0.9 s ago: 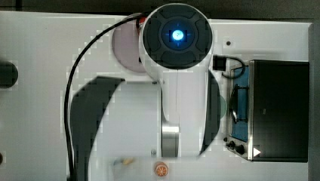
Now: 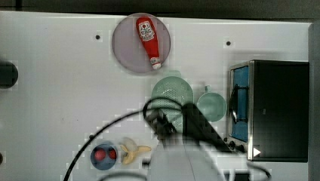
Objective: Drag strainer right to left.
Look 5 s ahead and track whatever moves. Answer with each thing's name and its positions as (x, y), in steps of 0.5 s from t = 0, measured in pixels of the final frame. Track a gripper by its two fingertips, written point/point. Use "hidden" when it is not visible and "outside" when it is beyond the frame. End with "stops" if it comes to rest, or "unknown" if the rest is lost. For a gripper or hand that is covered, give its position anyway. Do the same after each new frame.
green oval strainer: (173, 107) (173, 107) (173, 107) (171, 108) (170, 108) (162, 108) (141, 112) (120, 110) (102, 108) (88, 110) (77, 109)
gripper: (186, 153)/(162, 122) (174, 135)/(165, 112) (165, 125)/(160, 104) (162, 113)/(159, 93) (159, 119)/(157, 100) (148, 116)/(147, 96) (128, 121)/(127, 101) (107, 119)/(106, 99) (91, 120)/(90, 100) (74, 120)/(74, 100) (64, 117)/(64, 97)

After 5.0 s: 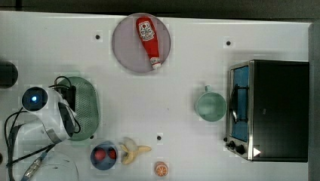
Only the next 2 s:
green oval strainer: (78, 108) (68, 110) (63, 111) stops
gripper: (64, 117)/(65, 97) (55, 120)/(55, 101) (59, 126)/(57, 106) (71, 99)/(61, 74) (193, 88)/(176, 54)

